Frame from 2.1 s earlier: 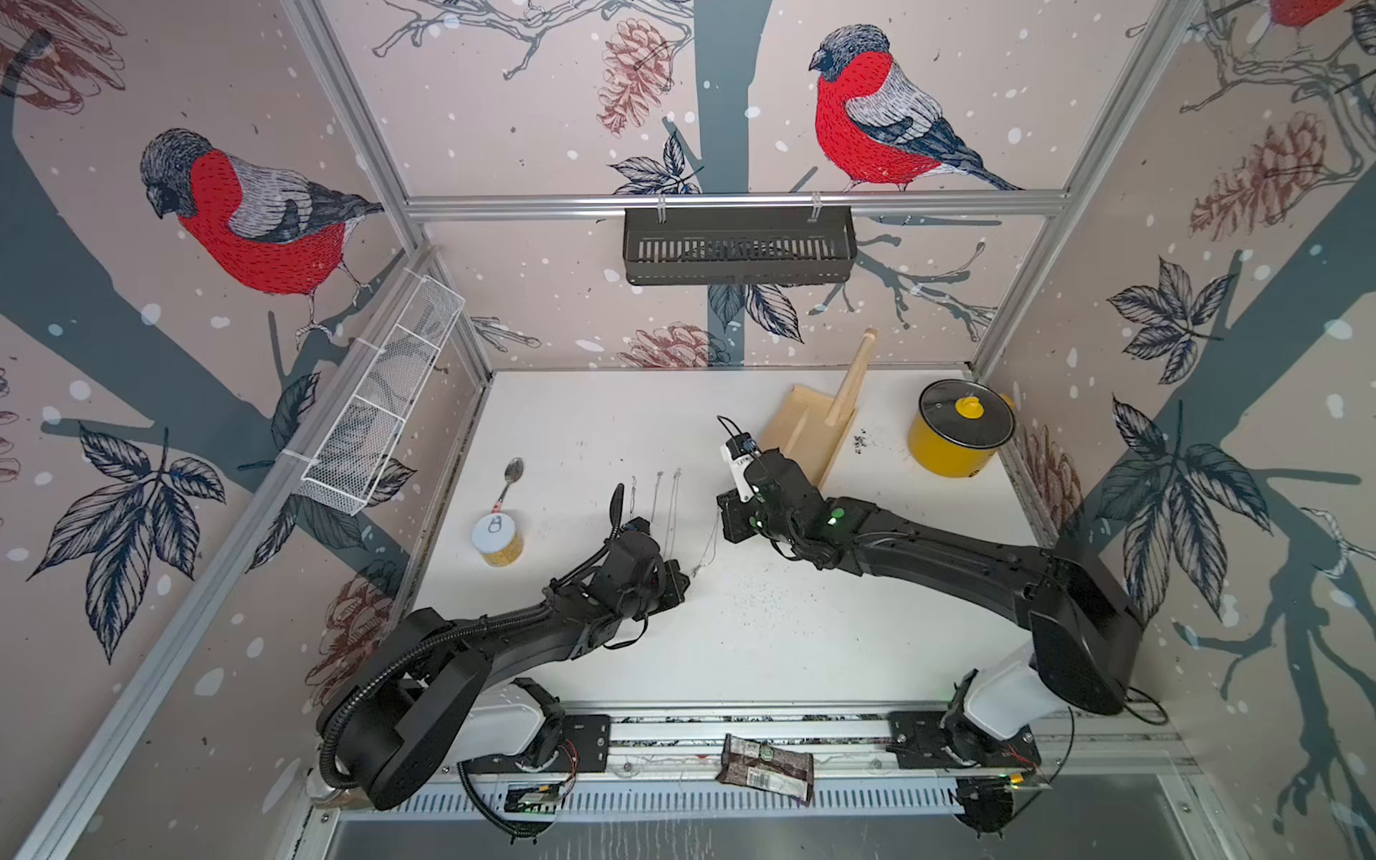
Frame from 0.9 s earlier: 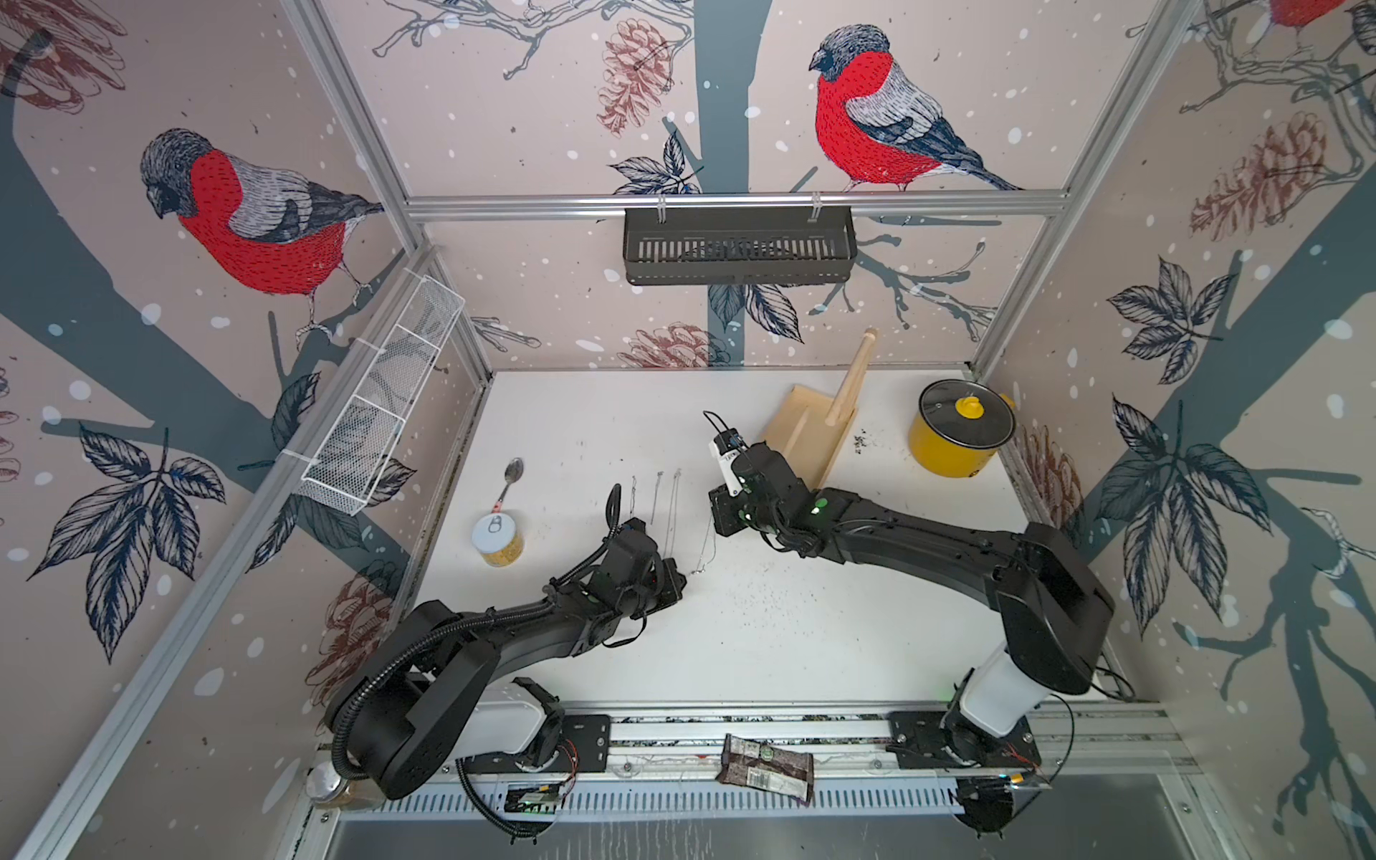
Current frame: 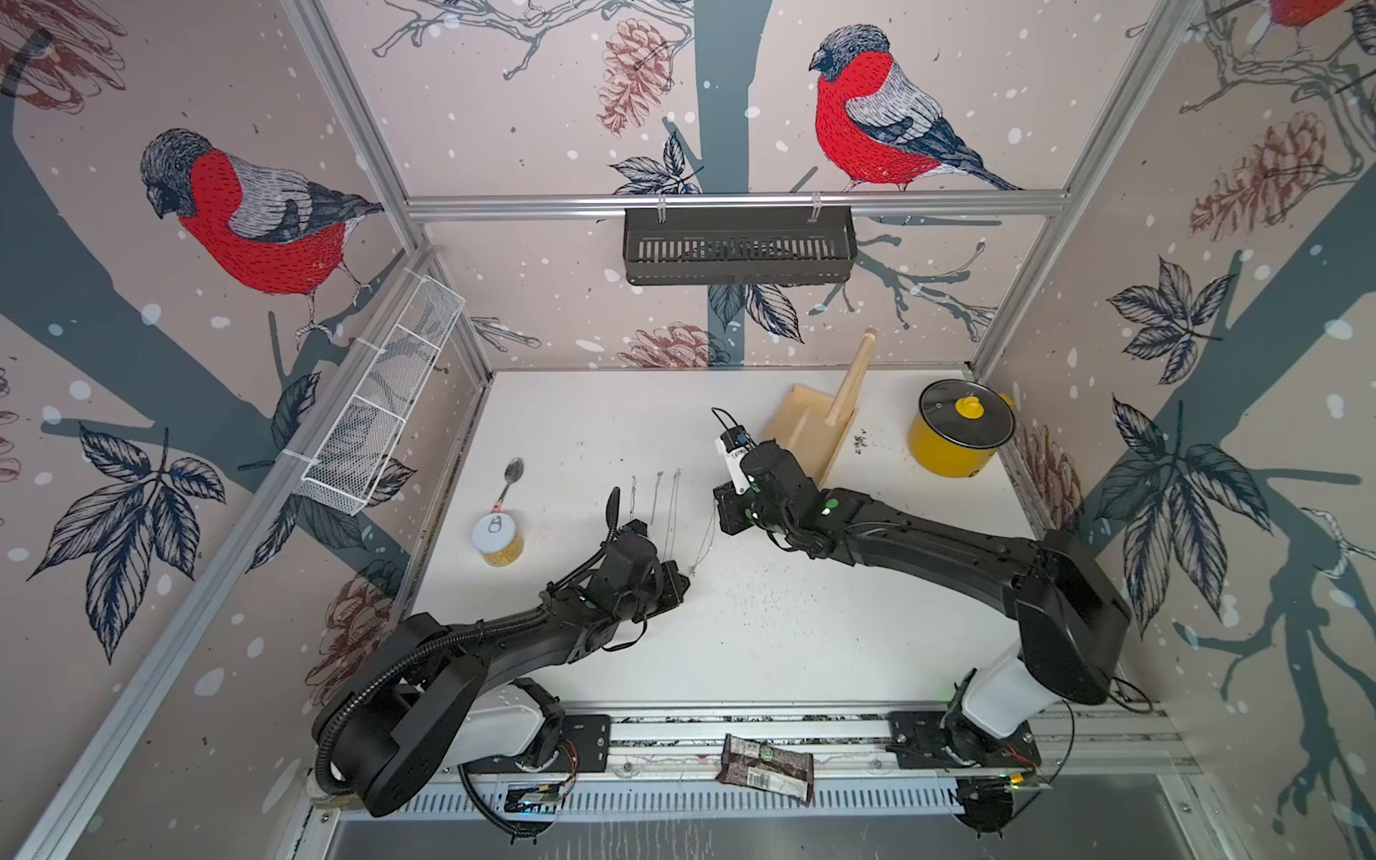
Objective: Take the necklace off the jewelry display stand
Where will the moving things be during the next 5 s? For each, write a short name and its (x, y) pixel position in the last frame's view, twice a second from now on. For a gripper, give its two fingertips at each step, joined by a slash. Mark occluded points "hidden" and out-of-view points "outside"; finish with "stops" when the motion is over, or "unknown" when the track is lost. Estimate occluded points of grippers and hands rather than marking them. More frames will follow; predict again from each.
robot's left gripper: (687, 583)/(689, 582) (693, 590)/(695, 589) (693, 594)/(694, 594) (682, 582)/(683, 582) (678, 580)/(679, 579) (675, 575)/(687, 569) (657, 568)/(688, 553) (641, 564)/(676, 547) stops
robot's right gripper: (715, 493)/(716, 492) (725, 493)/(726, 493) (719, 496)/(720, 496) (711, 494)/(712, 494) (705, 497)/(706, 496) (702, 497)/(703, 497) (690, 492)/(691, 492) (691, 488)/(693, 487) (693, 487)/(694, 487) (686, 484)/(688, 483) (682, 485)/(684, 484)

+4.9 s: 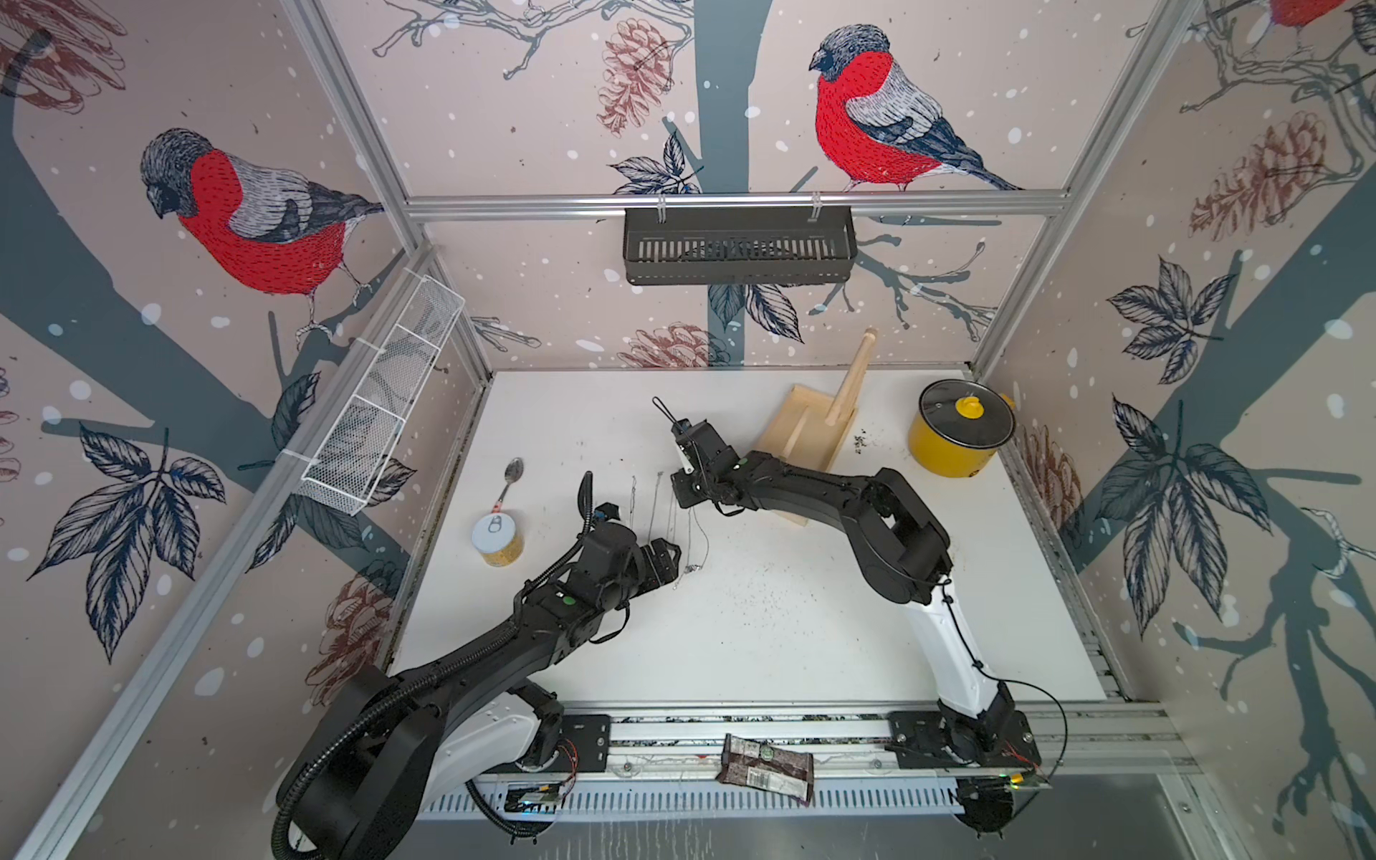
robot's right gripper: (680, 484)/(683, 482) (686, 487)/(697, 483) (694, 504)/(715, 493) (693, 503)/(715, 491) (693, 507)/(715, 495) (691, 512)/(713, 499) (693, 512)/(715, 499) (703, 505)/(725, 493) (692, 509)/(714, 497) (694, 502)/(716, 490) (692, 490)/(713, 478)

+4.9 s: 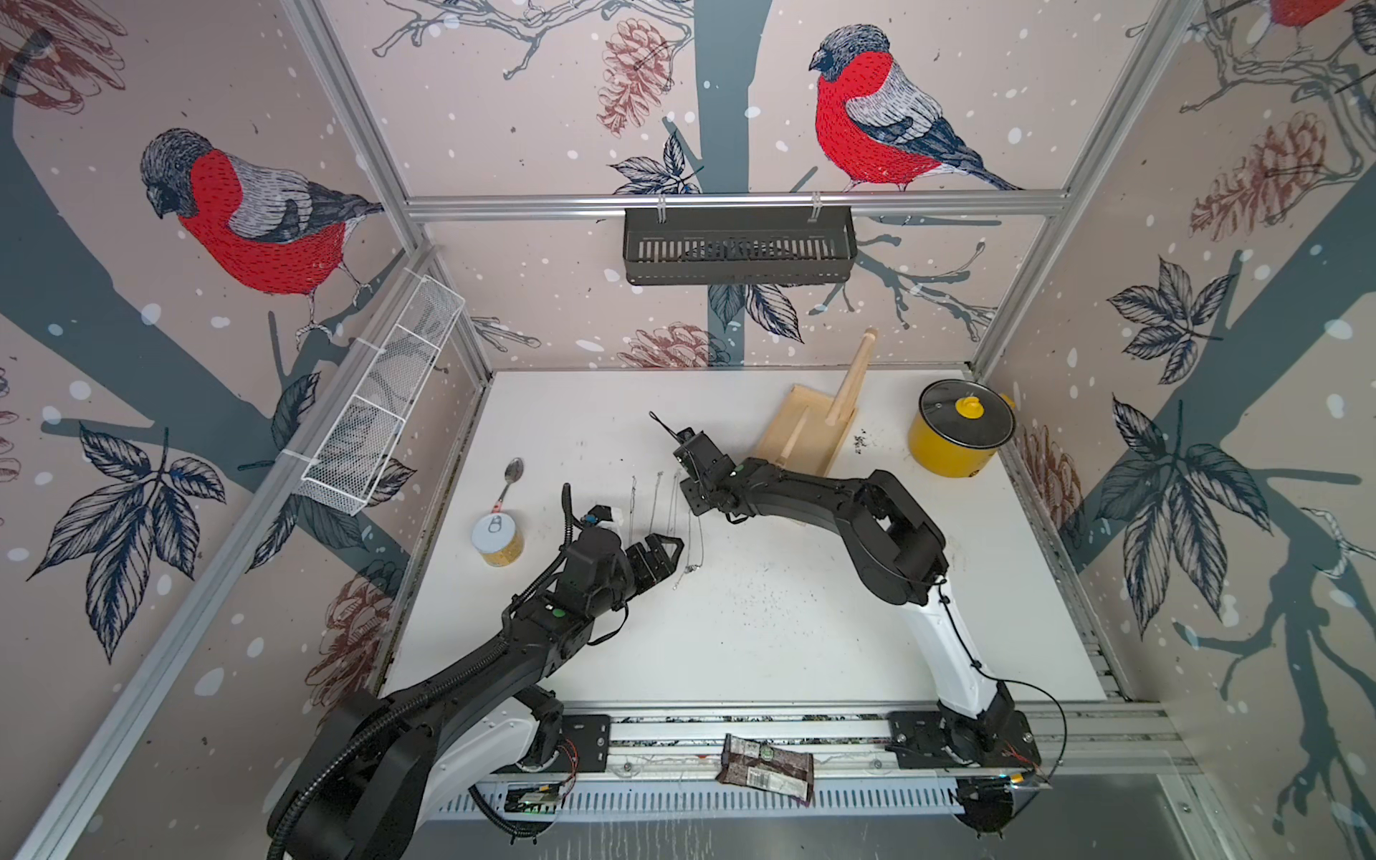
robot's left gripper: (650, 563)/(681, 543) (650, 563)/(680, 542) (650, 564)/(680, 543) (650, 563)/(680, 543) (649, 564)/(680, 543) (649, 563)/(680, 543) (649, 565)/(680, 544) (647, 561)/(678, 540) (628, 511)/(665, 489) (568, 443)/(614, 420) (501, 479)/(552, 451)
robot's right gripper: (692, 491)/(714, 480) (698, 481)/(720, 470) (705, 483)/(727, 472) (699, 486)/(721, 473) (696, 479)/(718, 467) (694, 474)/(717, 462) (693, 471)/(717, 459) (693, 469)/(717, 458) (676, 432)/(721, 412) (791, 332)/(850, 327) (939, 427)/(995, 450)

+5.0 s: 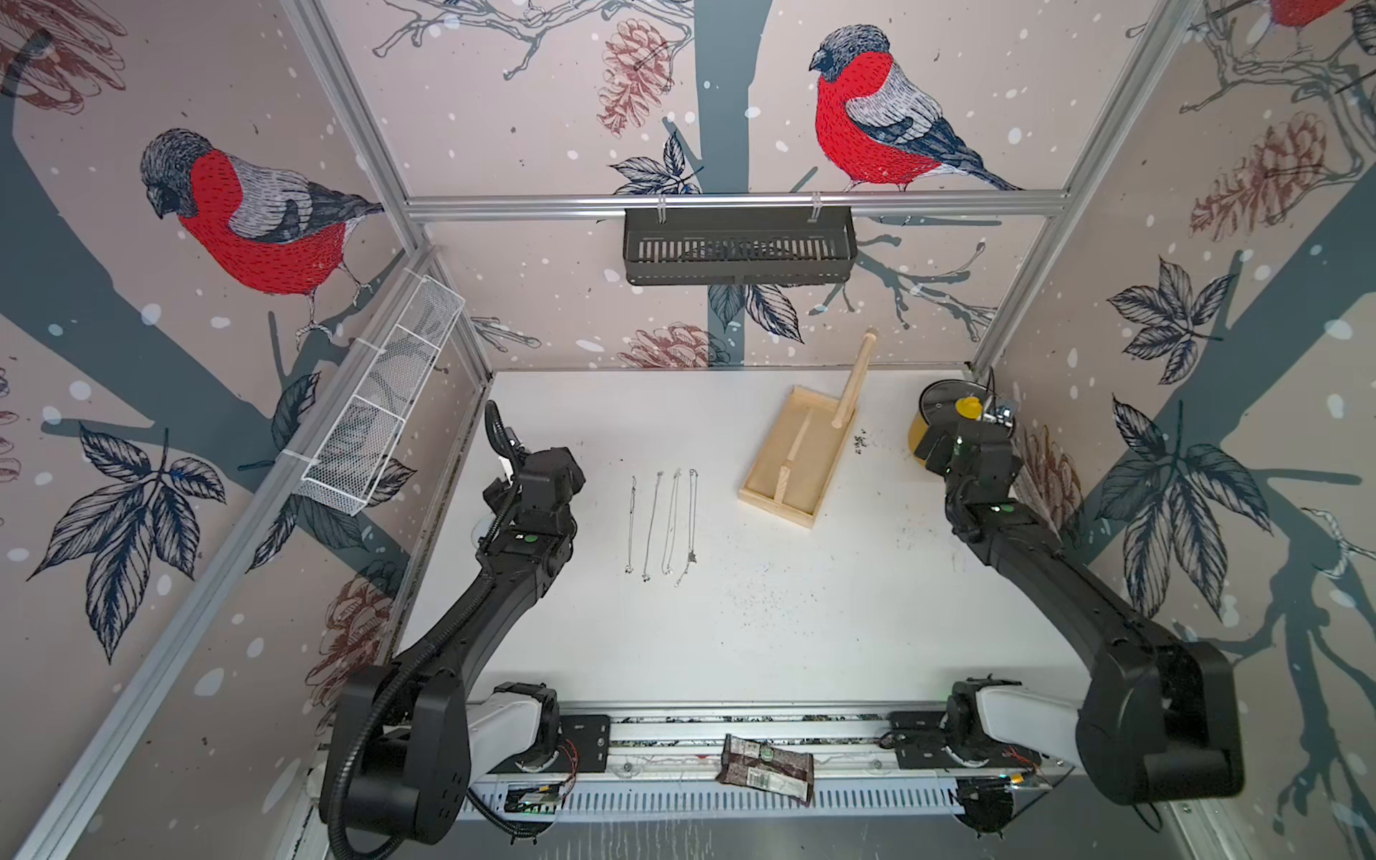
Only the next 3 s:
robot's left gripper: (501, 479)/(552, 451) (485, 514)/(534, 489) (503, 496)/(553, 476) (523, 492)/(574, 481) stops
robot's right gripper: (939, 427)/(995, 450) (915, 470)/(971, 486) (916, 482)/(973, 497) (936, 489)/(993, 508) (932, 476)/(987, 495) stops

